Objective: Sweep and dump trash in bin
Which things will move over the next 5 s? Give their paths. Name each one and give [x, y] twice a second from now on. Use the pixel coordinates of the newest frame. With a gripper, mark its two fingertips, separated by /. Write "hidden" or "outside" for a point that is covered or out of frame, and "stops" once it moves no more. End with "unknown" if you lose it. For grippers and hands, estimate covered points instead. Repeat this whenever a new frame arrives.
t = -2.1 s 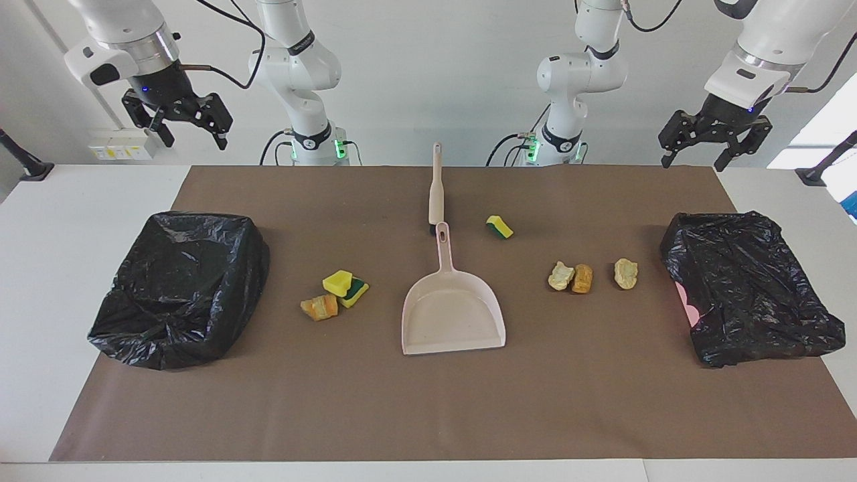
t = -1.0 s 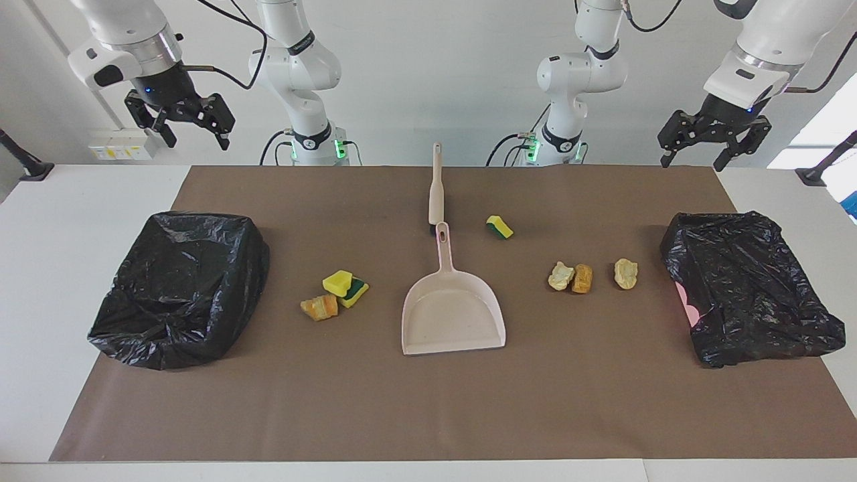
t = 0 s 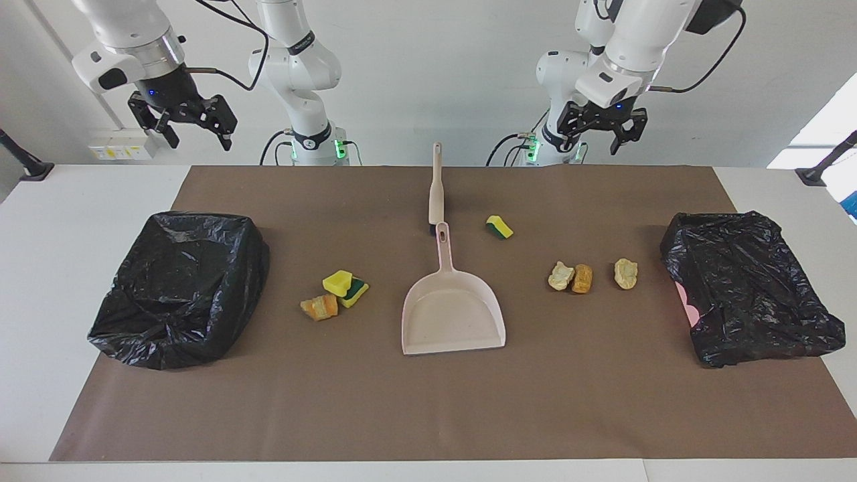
pink dustpan: [451, 307] [451, 307] [451, 307] [451, 307] [451, 307] [451, 307] [451, 307] [451, 306] [451, 302] [460, 287] [468, 273]
beige hand brush: [437, 193] [437, 193] [437, 193] [437, 193] [437, 193] [437, 193] hidden hidden [491, 195] [555, 194] [615, 209]
robot's left gripper: [568, 147]/[611, 151] [504, 153]/[542, 156] [445, 151]/[479, 154] [417, 164]/[447, 166] [415, 167]/[445, 169] [423, 167]/[443, 168] [438, 169]/[447, 169] [454, 168]/[463, 168] [483, 164]/[493, 164] [543, 145]/[553, 143] [604, 178]/[614, 175]
robot's right gripper: [178, 146]/[227, 148] [205, 170]/[254, 170] [248, 211]/[296, 206] [312, 240]/[357, 235] [377, 256]/[419, 253] [421, 258]/[460, 258] [435, 256]/[471, 254] [432, 254]/[460, 252] [436, 245]/[448, 244] [434, 225]/[446, 222] [415, 226]/[424, 218]

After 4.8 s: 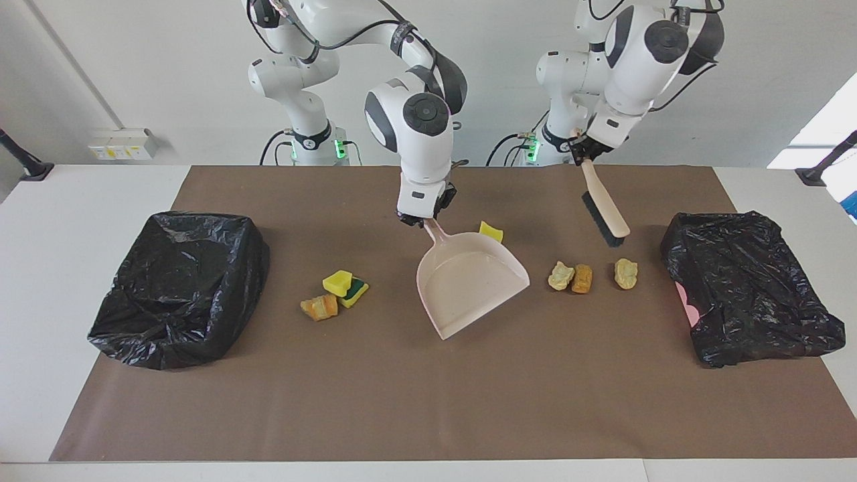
pink dustpan: [467, 276] [469, 266] [452, 245] [433, 232] stops
beige hand brush: [603, 202] [635, 219] [639, 237] [606, 249] [569, 246] [582, 248] [601, 254] [550, 269] [511, 253] [499, 242] [537, 227]
small yellow-green sponge: [490, 234] hidden [491, 236] [490, 233] [490, 233] [490, 233] [490, 233] [490, 233] [488, 231] [482, 226] [478, 220]
pale ridged bread piece: [561, 276] [561, 276] [561, 276] [560, 276] [520, 279] [505, 280] [505, 280] [496, 279] [485, 273] stops
golden brown nugget: [583, 278] [583, 278] [583, 278] [581, 278] [540, 278] [524, 278] [524, 278] [514, 278] [491, 260] [476, 250] [467, 247]
pale bread piece: [625, 273] [625, 273] [624, 273] [599, 277] [558, 276] [544, 276] [544, 276] [535, 273] [512, 255] [494, 243] [486, 240]
robot's left gripper: [582, 164]/[592, 162] [621, 197]/[630, 195] [621, 217]/[631, 215] [593, 222]/[603, 220] [541, 217]/[550, 216] [577, 219]/[587, 218] [557, 238]/[567, 239] [513, 236]/[523, 237] [503, 217]/[512, 218] [492, 200]/[501, 201] [534, 187]/[543, 187]
robot's right gripper: [420, 226]/[431, 220] [402, 224]/[409, 215] [382, 219]/[386, 210] [374, 218]/[377, 209] [378, 225]/[380, 215] [382, 231]/[383, 221] stops

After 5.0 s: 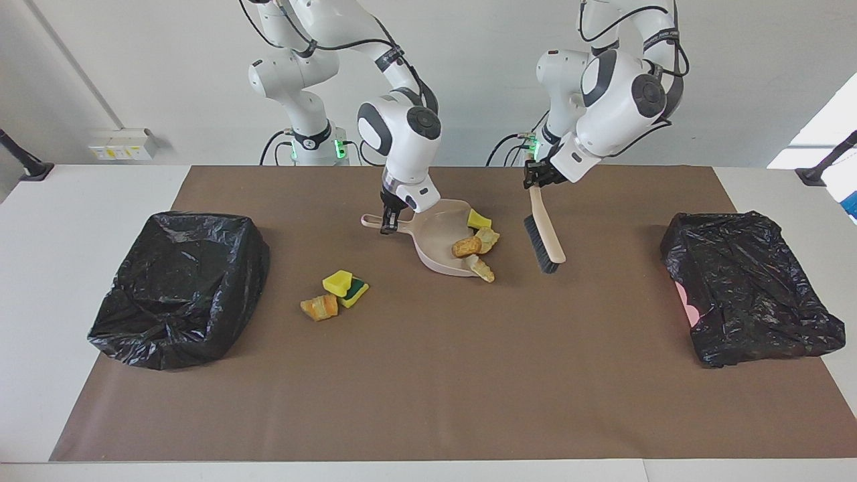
pink dustpan: [439, 234] [439, 234] [439, 236] [439, 236] [439, 236] [439, 236] [435, 243] [406, 245] [333, 245] [288, 242] [153, 230]
beige hand brush: [542, 225] [542, 223] [498, 215] [497, 214] [513, 237] [488, 234] [522, 215] [505, 203] [470, 203] [461, 205] [451, 204]
small yellow-green sponge: [478, 220] [478, 220] [470, 219] [449, 220] [443, 221] [443, 221] [441, 227] [415, 226] [343, 225] [300, 220] [171, 209]
pale ridged bread piece: [481, 269] [481, 269] [481, 266] [481, 263] [479, 259] [467, 257] [462, 265] [435, 270] [365, 272] [318, 269] [177, 256]
golden brown nugget: [466, 246] [466, 246] [465, 249] [457, 255] [454, 257] [444, 259] [436, 265] [406, 269] [332, 273] [283, 270] [140, 253]
pale bread piece: [486, 240] [486, 240] [480, 238] [466, 238] [462, 238] [462, 240] [458, 246] [432, 248] [362, 246] [318, 242] [185, 230]
robot's left gripper: [533, 187]/[542, 187] [492, 185]/[501, 185] [469, 182]/[478, 183] [501, 187]/[511, 187] [497, 208]/[506, 209] [481, 197]/[490, 198] [513, 175]/[523, 176] [494, 168]/[504, 169] [462, 175]/[471, 175] [446, 174]/[455, 175] [443, 176]/[451, 177]
robot's right gripper: [385, 234]/[386, 224] [384, 234]/[385, 225] [384, 235]/[385, 225] [384, 235]/[385, 225] [384, 235]/[385, 225] [383, 235]/[384, 226] [377, 239]/[379, 229] [342, 241]/[344, 230] [265, 247]/[268, 235] [167, 234]/[173, 222] [60, 220]/[68, 209]

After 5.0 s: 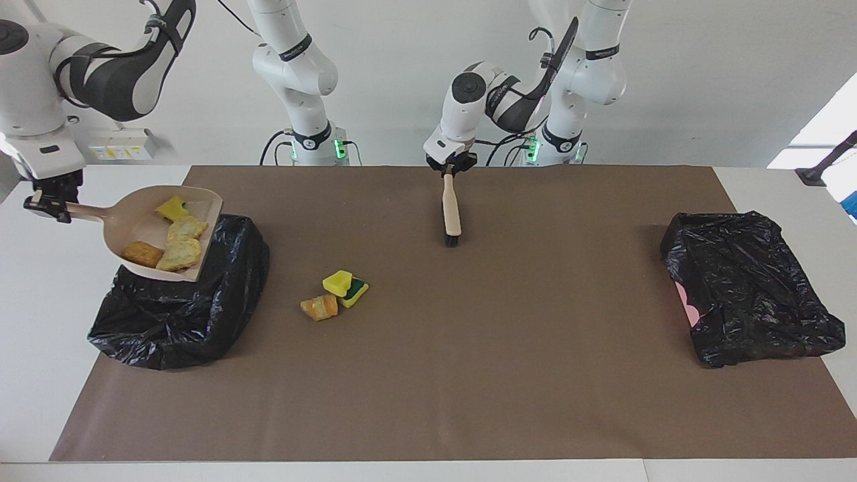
pink dustpan: [154, 230] [131, 231] [123, 237] [116, 241] [115, 241] [113, 218] [162, 221] [242, 240] [332, 283] [359, 291] [417, 285]
small yellow-green sponge: [173, 209] [151, 210] [149, 219] [152, 228] [164, 233] [165, 246] hidden [165, 250] stops
pale ridged bread piece: [178, 256] [159, 257] [198, 278] [208, 283] stops
golden brown nugget: [142, 253] [121, 254] [141, 267] [149, 276] [174, 286] [164, 316] [158, 325] stops
pale bread piece: [186, 230] [165, 232] [164, 243] [210, 253] [225, 256] [225, 256] [225, 256] hidden [225, 256] stops
robot's left gripper: [443, 176]/[451, 177] [435, 180]/[454, 180] [436, 180]/[467, 179] [486, 204]/[519, 197] [548, 216]/[582, 210] [591, 200]/[630, 201] [644, 180]/[690, 182] [656, 172]/[705, 175] [662, 173]/[710, 175] [644, 171]/[693, 175] [653, 194]/[702, 197]
robot's right gripper: [68, 221]/[75, 209] [23, 219]/[30, 207] [28, 223]/[33, 209] [20, 218]/[25, 205] [20, 212]/[23, 197] [3, 179]/[6, 165] [87, 204]/[91, 192] [182, 235]/[189, 224] [269, 252]/[279, 243] [344, 241]/[356, 235] [414, 223]/[427, 221]

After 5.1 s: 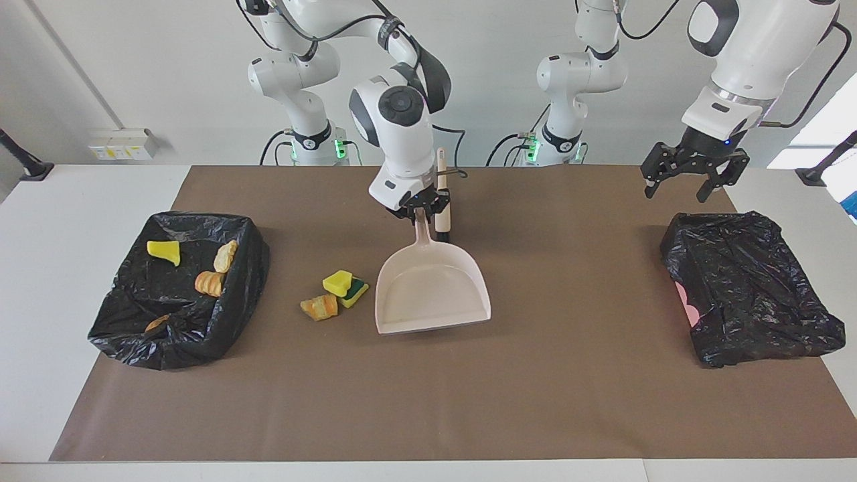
pink dustpan: [431, 284] [447, 300] stops
beige hand brush: [442, 199] hidden hidden [442, 199] [442, 199] [442, 199] [441, 199] [428, 200] [391, 205] [348, 222] [327, 234]
robot's left gripper: [657, 200]/[706, 203] [663, 214]/[712, 217] [661, 218]/[710, 221] [643, 239]/[691, 244] [571, 275]/[616, 280] [492, 287]/[533, 291] [446, 260]/[483, 265] [433, 242]/[468, 247] [432, 242]/[467, 246] [433, 240]/[463, 243] [447, 241]/[459, 242]
robot's right gripper: [427, 225]/[439, 224] [443, 245]/[455, 245] [429, 239]/[466, 240] [422, 202]/[459, 202] [429, 181]/[463, 182] [435, 174]/[466, 175] [435, 177]/[458, 179] [431, 176]/[440, 178] [393, 179]/[402, 181] [342, 198]/[352, 200] [298, 229]/[309, 230]

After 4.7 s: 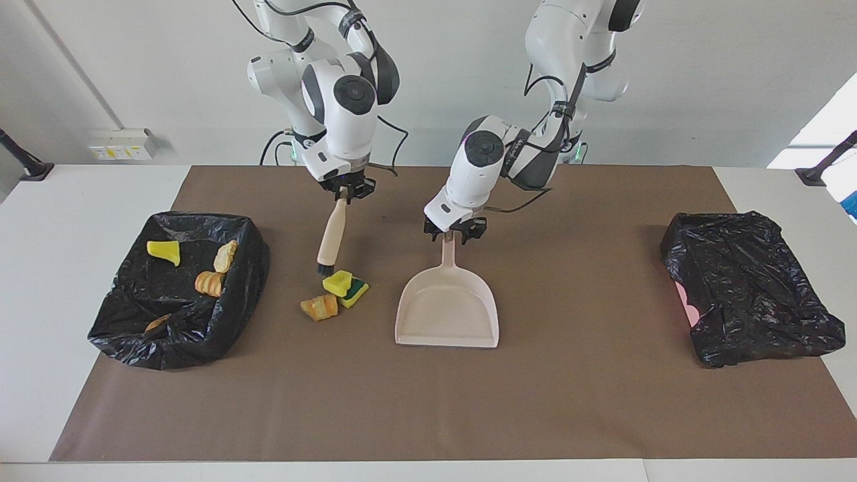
pink dustpan: [447, 301] [448, 302] [455, 312] [461, 296] [466, 281] [467, 280] [466, 282] [469, 287] [524, 285] [616, 281] [711, 270]
beige hand brush: [333, 229] [320, 240] [298, 265] [326, 267] [358, 267] [409, 260] [431, 254] [415, 253] [424, 230] [450, 207] [461, 201]
yellow sponge piece: [337, 283] [337, 283] [337, 283] [357, 277] [381, 272] [430, 270] [461, 269] [465, 275] [514, 274] [602, 272] [695, 262]
green-topped yellow sponge: [354, 291] [354, 291] [354, 291] [373, 283] [394, 274] [435, 260] [452, 257] [452, 269] [495, 274] [576, 277] [665, 268]
orange croissant piece: [320, 307] [320, 307] [320, 307] [348, 303] [379, 299] [433, 292] [466, 291] [479, 293] [535, 288] [624, 284] [716, 275]
robot's left gripper: [443, 240]/[460, 241] [459, 244]/[471, 247] [513, 241]/[524, 249] [530, 240]/[538, 250] [522, 242]/[529, 252] [521, 241]/[528, 250] [518, 240]/[526, 248] [522, 243]/[531, 251] [557, 226]/[569, 232] [623, 206]/[638, 209] [705, 199]/[721, 202]
robot's right gripper: [320, 214]/[330, 216] [300, 233]/[310, 234] [308, 233]/[318, 235] [328, 233]/[338, 234] [354, 238]/[364, 238] [400, 233]/[410, 233] [437, 222]/[447, 220] [393, 219]/[404, 218] [408, 200]/[418, 200] [446, 179]/[455, 179] [457, 183]/[465, 183]

